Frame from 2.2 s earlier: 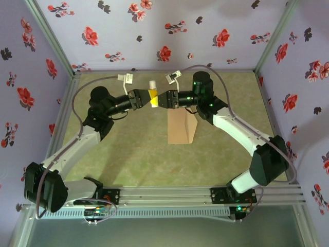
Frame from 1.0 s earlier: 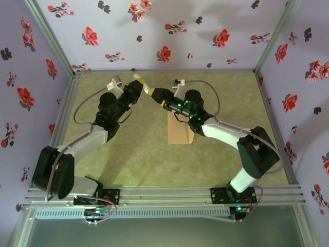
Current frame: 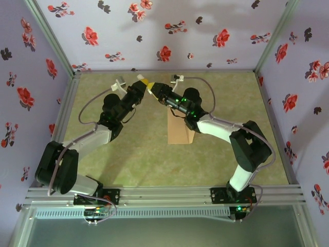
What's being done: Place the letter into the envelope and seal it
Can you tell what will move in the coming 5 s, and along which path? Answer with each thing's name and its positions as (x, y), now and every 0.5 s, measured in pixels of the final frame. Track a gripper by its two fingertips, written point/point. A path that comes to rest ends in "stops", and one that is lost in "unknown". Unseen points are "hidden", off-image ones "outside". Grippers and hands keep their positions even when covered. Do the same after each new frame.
white glue stick: (145, 84) (146, 84) (147, 84) (157, 86) (177, 96) (187, 112) (187, 119) (187, 122) stops
robot's left gripper: (147, 83)/(147, 81) (146, 82)/(147, 80) (146, 83)/(146, 81) (141, 87)/(145, 80) (137, 88)/(149, 86) (161, 113)/(162, 113) (168, 124)/(168, 124) (169, 128)/(169, 128) stops
robot's right gripper: (148, 86)/(150, 89) (148, 86)/(149, 88) (148, 87)/(149, 88) (159, 88)/(161, 89) (179, 95)/(182, 96) (188, 114)/(192, 113) (185, 119)/(189, 118) (184, 122)/(188, 121) (184, 124)/(188, 123) (184, 125)/(188, 124) (182, 123)/(186, 122)

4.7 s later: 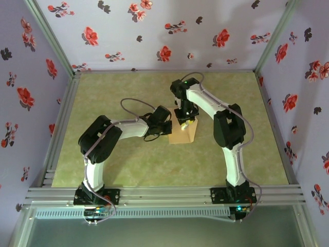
white glue stick: (187, 125) (184, 121) (183, 118) (183, 118) (184, 119) (186, 124) (185, 129) (183, 127) (183, 123) (182, 119) (184, 113)
robot's right gripper: (184, 125)/(187, 124) (181, 122)/(185, 121) (180, 118)/(184, 117) (179, 119)/(183, 118) (181, 118)/(185, 118) (185, 124)/(189, 124) (182, 130)/(186, 129) (181, 129)/(185, 128) (180, 126)/(184, 125) (180, 120)/(184, 119) (183, 114)/(186, 114)

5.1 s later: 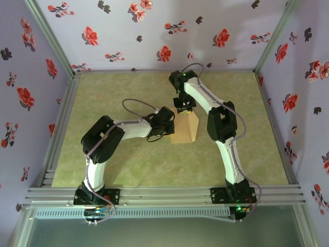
white glue stick: (185, 112) (185, 111) (184, 116) (184, 121) (182, 120) (182, 117) (183, 118) (185, 124) (187, 126) (189, 130) (189, 130)
robot's right gripper: (183, 114)/(186, 113) (182, 111)/(186, 111) (183, 107)/(187, 107) (181, 121)/(185, 121) (179, 123)/(183, 122) (180, 118)/(183, 117) (180, 120)/(184, 119) (182, 126)/(186, 125) (184, 128)/(187, 127) (186, 134)/(190, 133) (186, 132)/(190, 132)

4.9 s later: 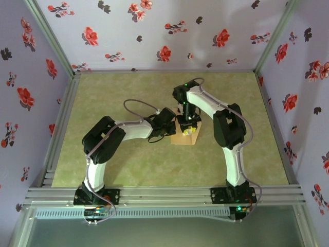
white glue stick: (189, 131) (187, 126) (187, 121) (189, 115) (192, 122) (192, 130) (191, 129) (191, 124) (191, 121) (191, 119) (187, 127)
robot's right gripper: (187, 133)/(190, 132) (185, 129)/(188, 128) (183, 122)/(187, 122) (186, 116)/(189, 116) (190, 121)/(194, 121) (189, 133)/(192, 133) (190, 132)/(193, 132) (188, 125)/(192, 125) (186, 119)/(189, 118) (187, 116)/(190, 116) (184, 130)/(187, 129)

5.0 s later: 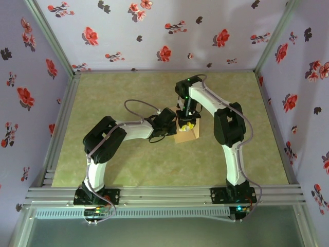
white glue stick: (187, 127) (188, 128) (186, 123) (183, 119) (185, 118) (189, 115) (186, 110) (180, 104) (174, 103) (168, 108) (164, 110)
robot's left gripper: (173, 130)/(173, 130) (173, 130)/(174, 130) (173, 130)/(174, 130) (174, 130)/(174, 130) (174, 130)/(174, 130) (171, 133)/(171, 133) (161, 122)/(173, 122) (153, 111)/(163, 104) (162, 111)/(168, 101) (163, 111)/(168, 102) (165, 109)/(168, 103)
robot's right gripper: (184, 130)/(187, 129) (185, 132)/(189, 132) (183, 125)/(186, 125) (179, 121)/(183, 121) (181, 119)/(185, 119) (186, 115)/(190, 115) (187, 113)/(191, 114) (181, 108)/(184, 109) (174, 105)/(176, 106) (166, 111)/(169, 111) (164, 113)/(166, 113)

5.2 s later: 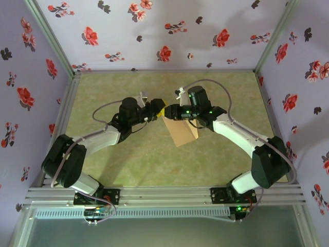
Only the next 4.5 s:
white glue stick: (163, 110) (162, 109) (161, 109) (158, 107) (154, 104) (148, 114) (155, 123) (159, 127) (163, 126) (164, 126)
robot's left gripper: (165, 108)/(168, 103) (165, 106)/(166, 103) (163, 105)/(164, 102) (159, 102)/(160, 100) (154, 100)/(156, 98) (148, 111)/(151, 109) (155, 123)/(158, 121) (162, 124)/(165, 122) (165, 123)/(167, 121) (167, 122)/(170, 121)
robot's right gripper: (163, 113)/(166, 113) (163, 112)/(165, 112) (163, 113)/(168, 113) (165, 113)/(174, 112) (183, 106)/(193, 107) (204, 108)/(204, 108) (204, 111)/(204, 112) (202, 115)/(202, 115) (197, 114)/(197, 114) (194, 117)/(194, 117)

